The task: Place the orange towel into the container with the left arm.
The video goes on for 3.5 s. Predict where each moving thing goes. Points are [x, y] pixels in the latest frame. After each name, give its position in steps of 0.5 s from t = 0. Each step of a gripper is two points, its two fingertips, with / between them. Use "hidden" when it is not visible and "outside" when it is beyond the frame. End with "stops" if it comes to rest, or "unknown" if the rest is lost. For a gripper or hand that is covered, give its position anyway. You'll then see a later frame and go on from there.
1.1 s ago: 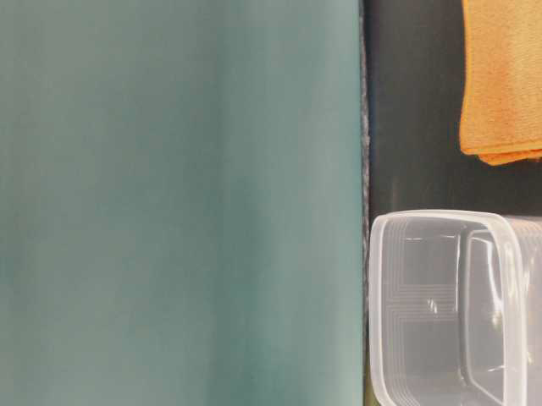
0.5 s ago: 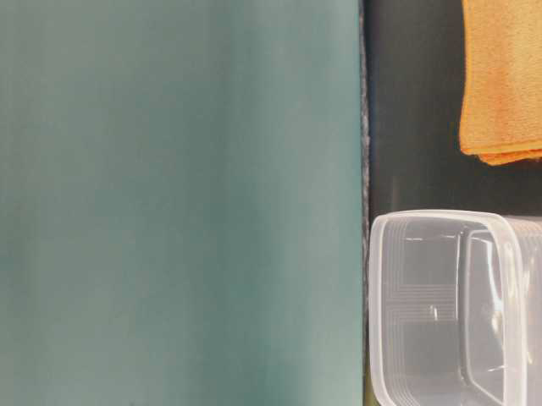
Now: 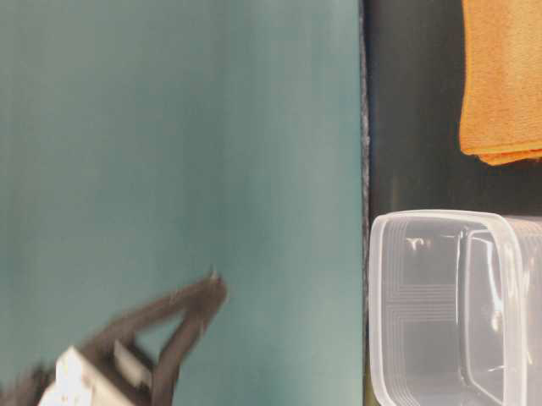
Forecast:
orange towel: [505, 78] [505, 78] [505, 78] [505, 78] [504, 68] [328, 69] [292, 250] [328, 328]
robot gripper: [223, 286]/[218, 281] [344, 107]/[340, 105] [449, 41]/[438, 46] [540, 44]/[521, 61] [538, 49]/[538, 51] [299, 51]/[295, 50] [259, 279]/[255, 274] [297, 373]/[292, 367]

